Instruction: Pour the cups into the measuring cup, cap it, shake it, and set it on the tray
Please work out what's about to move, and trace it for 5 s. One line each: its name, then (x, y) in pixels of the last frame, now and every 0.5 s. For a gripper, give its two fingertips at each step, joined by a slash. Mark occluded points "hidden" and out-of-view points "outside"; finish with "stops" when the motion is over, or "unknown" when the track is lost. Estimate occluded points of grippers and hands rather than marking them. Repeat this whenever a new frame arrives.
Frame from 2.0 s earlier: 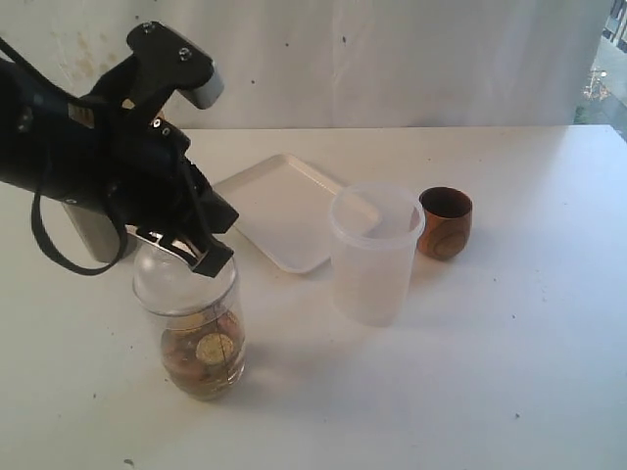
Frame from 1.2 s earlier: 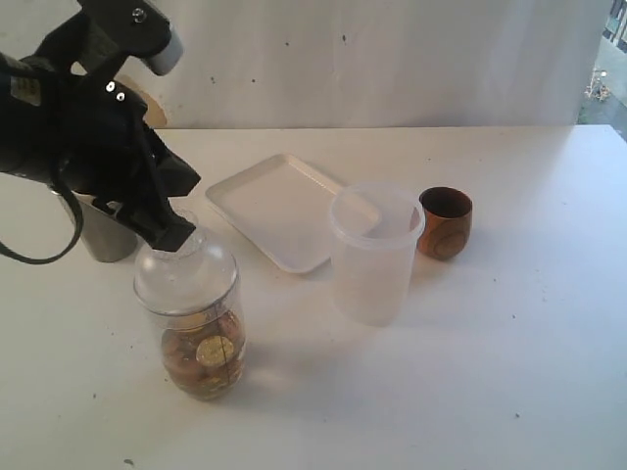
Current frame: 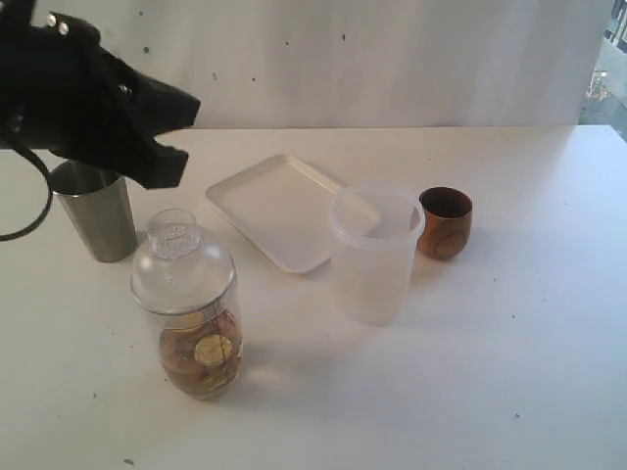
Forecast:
clear lidded measuring shaker: (189, 306) (189, 306) (189, 306) (189, 306) (189, 306) (209, 295) (226, 285) (244, 295) (245, 266) (240, 218) (236, 182)
robot's left gripper: (191, 108)/(191, 108) (126, 156)/(126, 156) (74, 175)/(172, 225) (77, 284)/(162, 337) (135, 323)/(206, 391) (178, 309)/(248, 362) (220, 285)/(286, 337) (234, 290)/(287, 336) (258, 263)/(310, 319) (248, 213)/(300, 265) (240, 190)/(296, 239)

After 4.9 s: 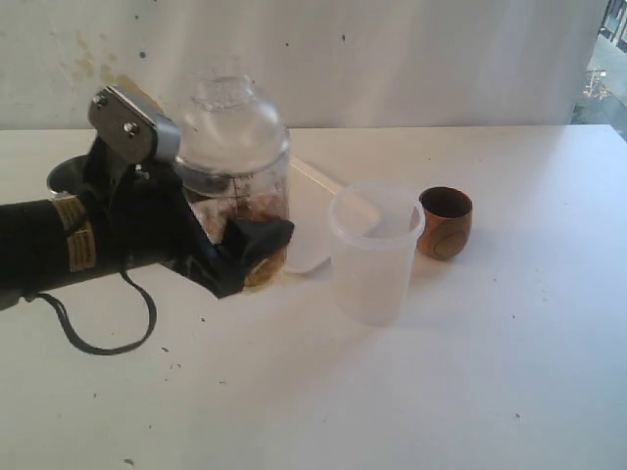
clear lidded measuring shaker: (235, 180) (237, 187) (237, 177) (239, 163) (245, 161) (252, 158) (276, 163) (272, 156) (261, 140) (273, 140) (285, 147)
robot's left gripper: (236, 186)/(293, 234) (236, 183)/(294, 237) (230, 186)/(289, 239) (214, 175)/(276, 218) (218, 181)/(279, 226) (222, 166)/(283, 208) (262, 151)/(309, 202) (263, 137)/(301, 192) (242, 114)/(278, 170) (264, 115)/(297, 175) (276, 119)/(295, 185)

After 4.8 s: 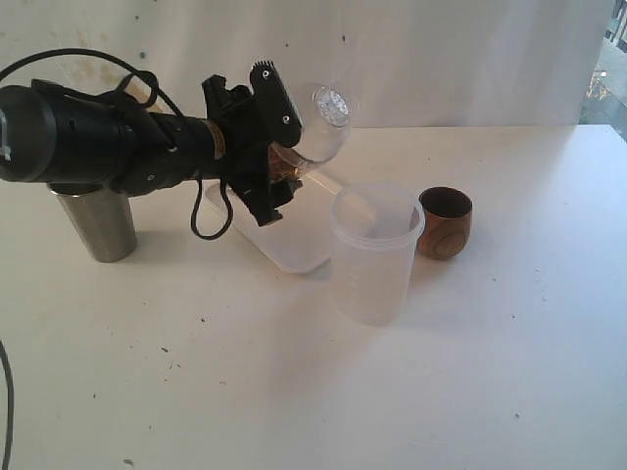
clear lidded measuring shaker: (283, 147) (287, 147) (290, 147) (291, 148) (300, 143) (302, 142) (302, 144) (299, 127) (292, 130) stops
robot's left gripper: (271, 120)/(298, 183) (279, 119)/(290, 187) (288, 111)/(300, 180) (288, 112)/(297, 182) (298, 107)/(303, 178) (302, 106)/(297, 178) (306, 107)/(293, 177) (299, 86)/(287, 158) (286, 97)/(268, 165) (292, 100)/(265, 165) (288, 99)/(258, 164)

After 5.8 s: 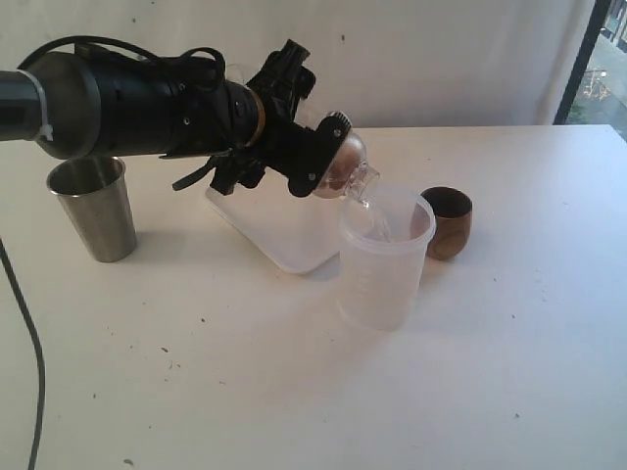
clear lidded measuring shaker: (295, 131) (294, 123) (295, 114) (308, 110) (328, 107) (297, 137) (299, 128) (311, 121) (312, 119) (315, 111) (315, 111)
robot's left gripper: (303, 92)/(269, 155) (303, 90)/(268, 153) (300, 72)/(266, 138) (338, 48)/(324, 129) (324, 69)/(342, 148) (306, 93)/(280, 162) (310, 84)/(278, 151) (330, 79)/(289, 140) (338, 79)/(290, 133) (339, 68)/(291, 124) (339, 67)/(291, 123)

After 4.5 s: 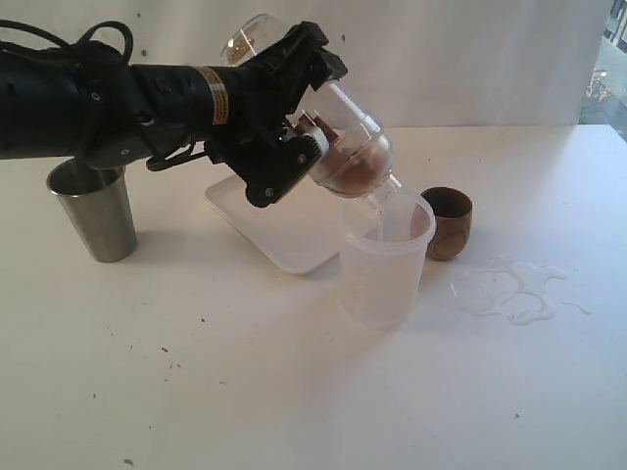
clear lidded measuring shaker: (315, 111) (315, 111) (315, 109) (317, 85) (255, 87) (223, 132) (237, 242) (253, 269) (246, 241) (237, 248) (231, 250)
robot's left gripper: (339, 68)/(291, 124) (339, 67)/(291, 123) (338, 65)/(292, 123) (312, 35)/(307, 120) (276, 28)/(345, 69) (196, 134)/(260, 162) (222, 237)/(274, 285) (239, 260)/(287, 304) (236, 223)/(286, 275) (216, 234)/(263, 283) (220, 241)/(266, 283)

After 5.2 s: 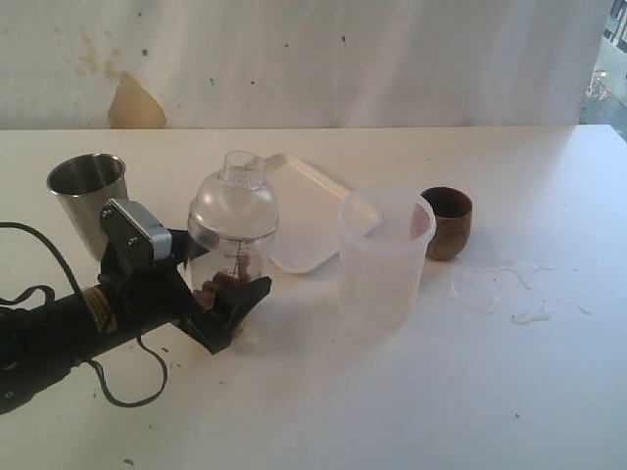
clear lidded measuring shaker: (230, 247) (199, 262) (199, 262) (213, 247) (227, 157) (268, 131) (304, 104) (318, 82) stops
robot's left gripper: (219, 240)/(267, 284) (190, 221)/(252, 275) (195, 248)/(253, 302) (210, 240)/(260, 278) (213, 153)/(261, 204) (272, 72)/(264, 149) (325, 59)/(281, 128) (345, 34)/(288, 95) stops

